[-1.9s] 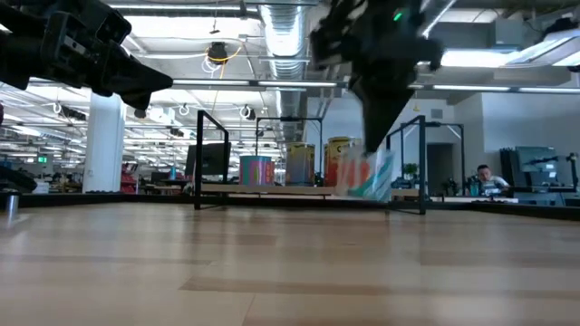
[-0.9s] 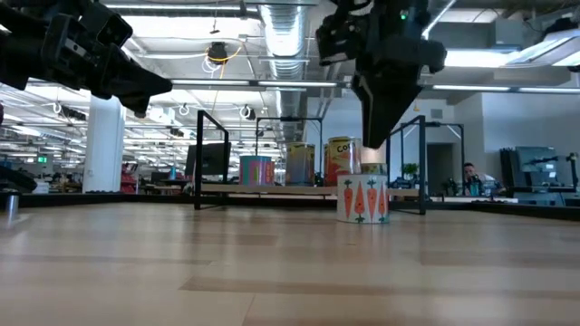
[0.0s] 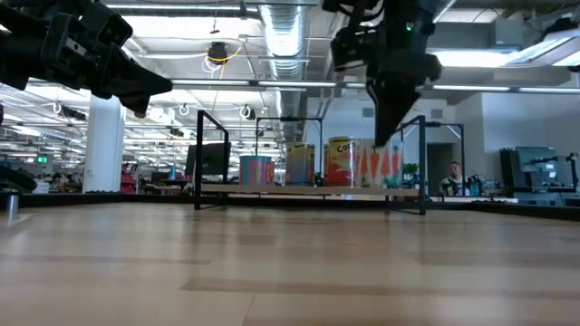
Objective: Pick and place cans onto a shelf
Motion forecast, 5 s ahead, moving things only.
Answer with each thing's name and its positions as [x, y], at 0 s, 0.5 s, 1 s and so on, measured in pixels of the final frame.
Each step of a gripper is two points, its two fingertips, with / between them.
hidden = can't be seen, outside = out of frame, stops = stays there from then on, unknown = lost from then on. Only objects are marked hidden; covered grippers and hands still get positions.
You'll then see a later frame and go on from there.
robot's left gripper: [170, 85]/[170, 84] [170, 85]/[170, 85] [170, 85]/[170, 85] [170, 85]/[170, 85] [170, 85]/[170, 85] [160, 83]/[160, 82] [135, 56]/[134, 55] [81, 35]/[79, 34] outside outside outside
robot's right gripper: [381, 147]/[381, 147] [375, 151]/[375, 150] [378, 159]/[379, 159] [375, 159]/[377, 157] [375, 144]/[379, 142] [322, 124]/[322, 124] [285, 91]/[285, 91] [291, 99]/[291, 99] stops

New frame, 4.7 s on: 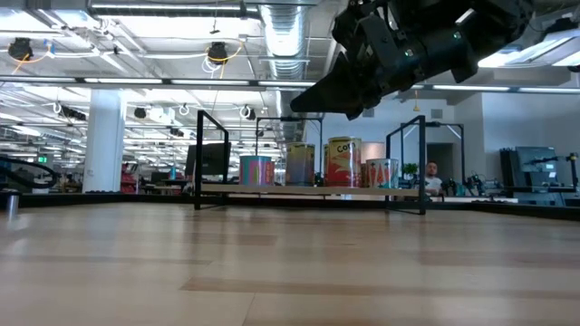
tall can of peaches: hidden hidden hidden hidden [162, 78] [259, 97] [292, 133] [298, 150] [297, 156] stops
robot's left gripper: outside outside outside outside [67, 16]/[67, 16] [257, 51]/[257, 51] [285, 111]/[285, 111] [297, 127]/[297, 127] [295, 132]/[295, 132] stops
robot's right gripper: [292, 103]/[292, 103] [292, 103]/[292, 103] [292, 103]/[292, 103] [293, 104]/[293, 104] [312, 112]/[312, 112] [375, 85]/[375, 86] [385, 71]/[384, 72] stops

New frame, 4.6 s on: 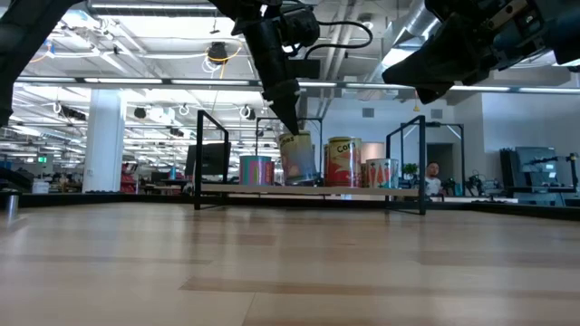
robot's left gripper: [295, 133]/[295, 133] [298, 132]/[298, 132] [299, 131]/[299, 132] [320, 95]/[320, 95] [290, 66]/[290, 66] [226, 54]/[226, 54] [196, 66]/[196, 66] [168, 73]/[168, 73] [159, 85]/[159, 85] stops
robot's right gripper: [384, 74]/[384, 74] [384, 74]/[384, 74] [384, 74]/[384, 74] [384, 69]/[383, 69] [377, 39]/[376, 39] [420, 46]/[420, 46] [437, 71]/[437, 71] [449, 67]/[449, 67] [444, 90]/[444, 90] [442, 98]/[442, 99] [442, 98]/[442, 99]

